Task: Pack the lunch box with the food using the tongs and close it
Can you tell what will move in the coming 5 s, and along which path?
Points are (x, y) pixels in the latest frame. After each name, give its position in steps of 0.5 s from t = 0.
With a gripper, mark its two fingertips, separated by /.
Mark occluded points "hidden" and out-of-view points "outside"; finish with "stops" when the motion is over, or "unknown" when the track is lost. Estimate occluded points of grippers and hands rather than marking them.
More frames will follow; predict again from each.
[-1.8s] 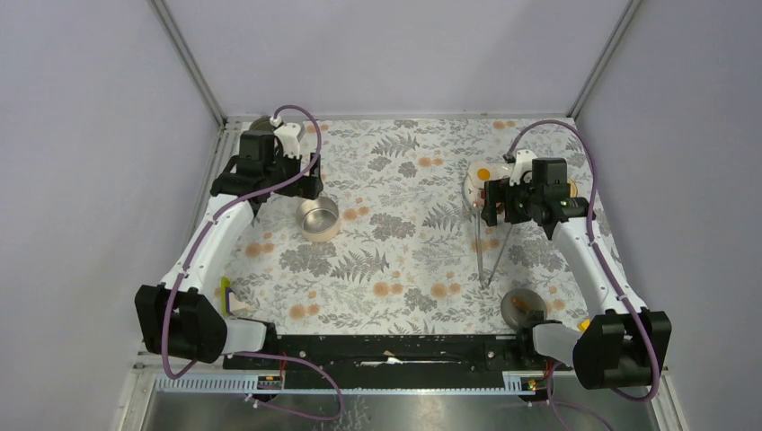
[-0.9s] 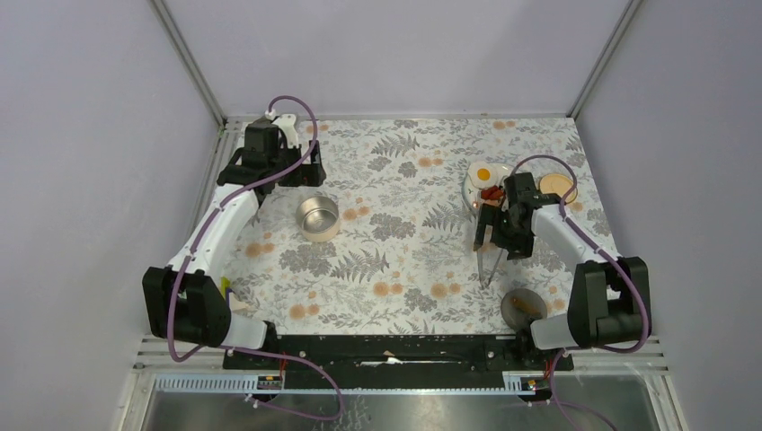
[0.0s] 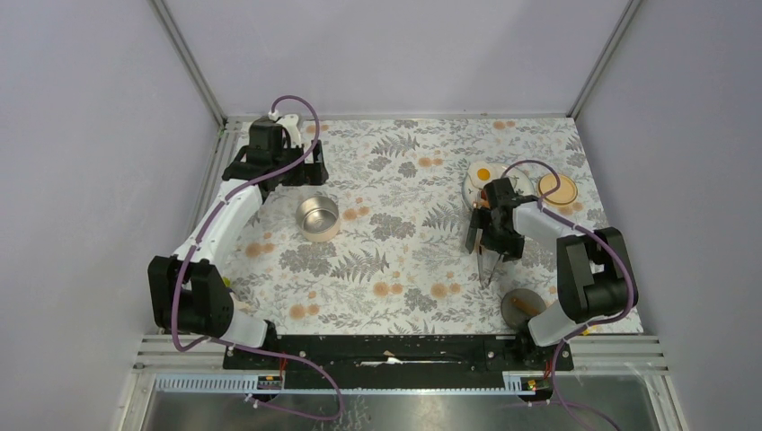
metal tongs: (491, 242) (491, 241) (498, 231) (496, 215) (496, 198) (523, 183) (538, 184) (546, 188) stops
robot's right gripper: (472, 251)/(503, 259) (479, 252)/(501, 258) (484, 243)/(502, 247) (491, 232)/(503, 234) (489, 209)/(499, 207) (519, 198)/(530, 192) (540, 199)/(549, 192) (550, 201)/(558, 193) stops

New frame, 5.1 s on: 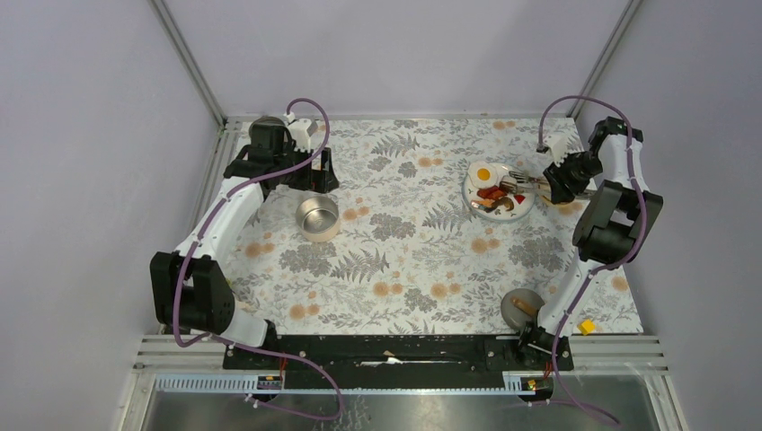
metal tongs: (547, 186) (547, 186) (541, 173) (536, 161) (457, 171) (385, 184) (354, 196) (352, 200) (351, 200) (401, 176) (454, 164)
sushi roll piece: (507, 186) (507, 186) (498, 172) (490, 157) (410, 175) (340, 193) (314, 209) (315, 216) stops
robot's left gripper: (310, 179)/(338, 184) (311, 181)/(339, 186) (307, 180)/(335, 183) (305, 179)/(332, 181) (296, 176)/(324, 177) (258, 171)/(285, 164) (250, 169)/(277, 161) stops
robot's right gripper: (553, 202)/(560, 193) (555, 203)/(562, 193) (559, 189)/(564, 182) (540, 173)/(545, 166) (477, 178)/(479, 169) (385, 188)/(386, 178) (364, 208)/(365, 198) (364, 211)/(365, 199) (362, 212)/(363, 199) (398, 172)/(403, 159) (463, 183)/(471, 173)

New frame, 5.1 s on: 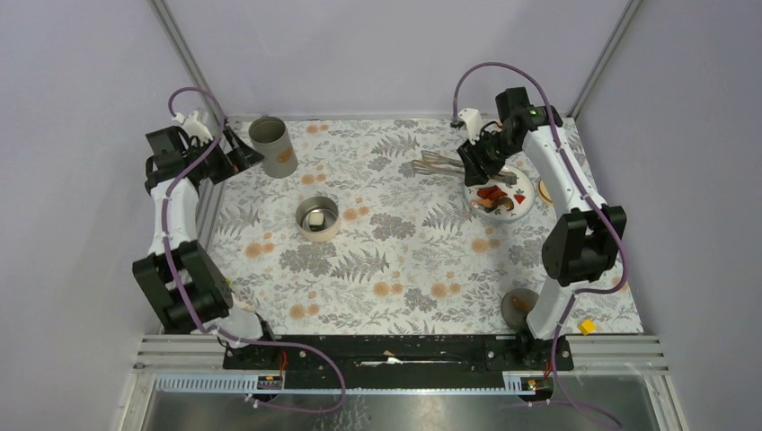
metal tongs: (463, 170) (465, 171) (472, 175) (501, 179) (521, 181) (537, 183) (544, 183) (544, 184) (541, 187) (537, 186) (534, 188)
tall grey lunch canister: (273, 146) (273, 146) (279, 148) (304, 155) (330, 163) stops
robot's left gripper: (242, 167)/(264, 156) (224, 127)/(240, 110) (252, 135)/(260, 116) (294, 155)/(297, 134) (310, 153)/(319, 135) (295, 151)/(307, 135) (283, 135)/(300, 124) (282, 137)/(299, 127) (283, 136)/(301, 128) stops
robot's right gripper: (466, 184)/(474, 175) (469, 185)/(476, 175) (472, 189)/(479, 179) (508, 193)/(518, 185) (520, 194)/(531, 187) (536, 196)/(546, 192) (542, 195)/(549, 195) (539, 196)/(546, 197) (536, 197)/(542, 199) (532, 196)/(537, 198) (529, 199)/(534, 201)

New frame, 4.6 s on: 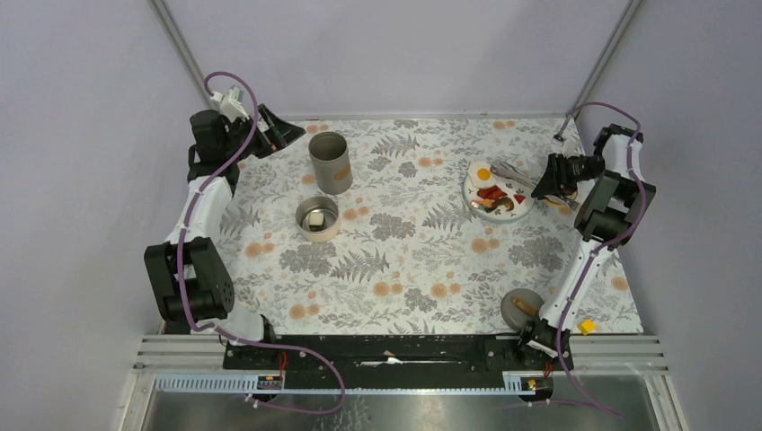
metal tongs: (536, 186) (533, 188) (533, 190) (543, 186) (552, 181) (550, 182) (546, 183) (540, 183) (541, 176) (519, 158) (430, 170)
toy fried egg: (482, 175) (478, 176) (477, 177) (486, 174) (499, 171) (499, 171) (499, 171) (496, 170) (498, 162) (474, 143) (376, 163)
robot's left gripper: (285, 138)/(303, 129) (288, 137)/(306, 128) (289, 137)/(307, 128) (290, 137)/(308, 129) (292, 138)/(310, 130) (292, 138)/(310, 130) (292, 138)/(310, 130) (291, 137)/(309, 129) (292, 140)/(310, 131) (284, 141)/(302, 132) (267, 152)/(286, 140)
robot's right gripper: (531, 196)/(537, 198) (528, 202)/(532, 203) (529, 202)/(531, 203) (542, 199)/(544, 201) (552, 193)/(555, 194) (548, 195)/(551, 195) (544, 195)/(549, 196) (538, 195)/(543, 195) (538, 194)/(540, 194) (537, 167)/(539, 167) (427, 186)/(428, 185)

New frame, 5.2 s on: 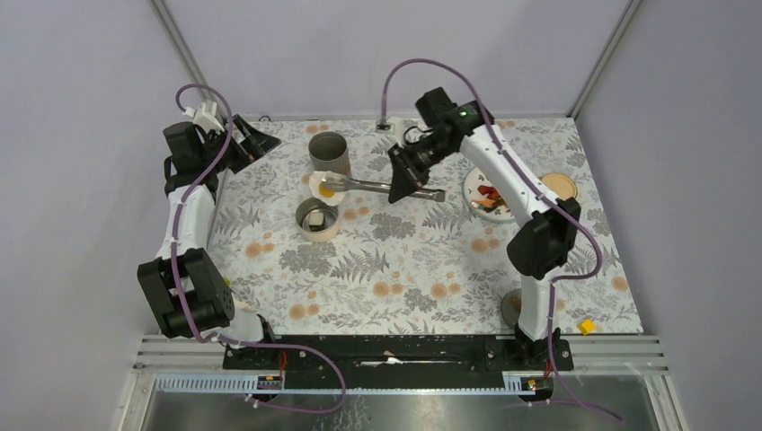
metal tongs: (382, 188) (359, 203) (357, 209) (357, 207) (357, 192) (424, 180) (487, 181) (519, 186) (530, 188) (535, 186) (539, 181)
toy fried egg: (326, 187) (312, 208) (314, 215) stops
tall grey lunch canister: (330, 163) (330, 163) (330, 163) (330, 163) (330, 163) (330, 163) (330, 163) (332, 164) (347, 173) (361, 189) (362, 191)
robot's left gripper: (260, 153)/(279, 140) (259, 155)/(277, 141) (257, 155)/(275, 141) (259, 156)/(276, 142) (259, 155)/(276, 141) (259, 156)/(276, 142) (261, 161)/(279, 148) (288, 149)/(300, 133) (336, 152)/(343, 134) (358, 169)/(368, 153) (314, 147)/(328, 136)
robot's right gripper: (390, 201)/(391, 199) (365, 215)/(366, 214) (364, 220)/(365, 219) (362, 220)/(368, 216) (362, 205)/(368, 199) (412, 181)/(419, 176) (496, 198)/(505, 193) (518, 199)/(528, 195) (528, 202)/(538, 197) (535, 197)/(545, 192) (544, 196)/(551, 187)

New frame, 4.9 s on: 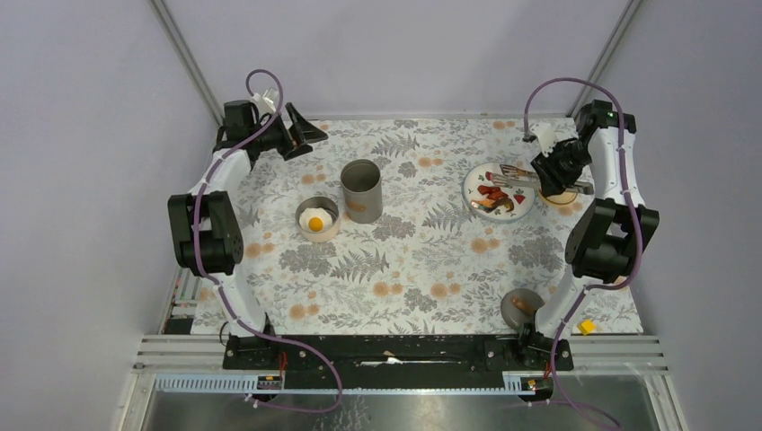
metal tongs: (541, 181) (531, 182) (525, 185) (523, 183) (522, 173) (480, 147) (422, 143) (401, 164) (395, 168) (416, 153) (485, 165)
reddish-brown toy meat piece: (488, 191) (488, 191) (487, 191) (488, 186) (486, 176) (438, 145) (378, 140) (359, 166) (358, 180) hidden hidden
robot's left gripper: (314, 147)/(328, 135) (315, 154)/(329, 144) (314, 155)/(329, 144) (314, 155)/(329, 144) (315, 157)/(329, 146) (299, 164)/(317, 155) (276, 172)/(297, 164) stops
robot's right gripper: (544, 195)/(551, 186) (534, 196)/(540, 185) (530, 199)/(535, 189) (532, 194)/(536, 186) (530, 180)/(534, 173) (492, 152)/(496, 144) (420, 158)/(423, 149) (405, 176)/(408, 169) (401, 182)/(405, 172) (404, 176)/(409, 167) (495, 163)/(502, 156)

